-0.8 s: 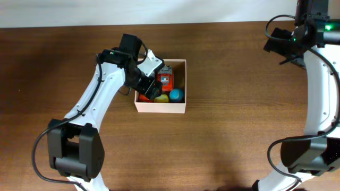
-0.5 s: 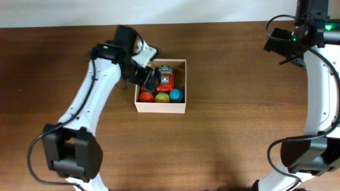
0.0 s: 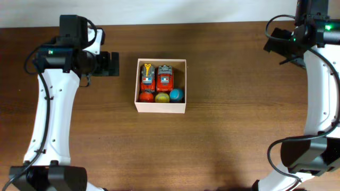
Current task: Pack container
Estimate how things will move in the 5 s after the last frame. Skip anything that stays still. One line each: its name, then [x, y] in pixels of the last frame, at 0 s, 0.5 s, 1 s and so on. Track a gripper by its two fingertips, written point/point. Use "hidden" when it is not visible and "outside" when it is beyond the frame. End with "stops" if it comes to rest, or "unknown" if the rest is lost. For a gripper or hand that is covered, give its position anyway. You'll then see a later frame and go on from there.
robot's left gripper: [90, 66]/[118, 66] [86, 84]/[115, 84] [72, 71]/[104, 70] [64, 106]/[98, 103] [71, 114]/[103, 111] [76, 120]/[106, 116] [77, 124]/[106, 120] stops
robot's right gripper: [271, 47]/[298, 60] [271, 47]/[298, 60] [271, 47]/[298, 60] [271, 47]/[298, 60] [271, 47]/[298, 60] [271, 47]/[298, 60] [271, 47]/[298, 60] [271, 47]/[298, 60] [265, 47]/[293, 59] [187, 58]/[217, 55] [247, 4]/[284, 15]

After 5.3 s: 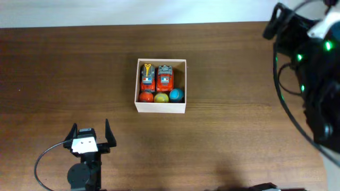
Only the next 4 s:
robot's right gripper: [276, 9]/[312, 24] [262, 69]/[292, 77] [253, 102]/[278, 106] [241, 113]/[268, 114] [234, 118]/[262, 115] [237, 118]/[265, 115] stops

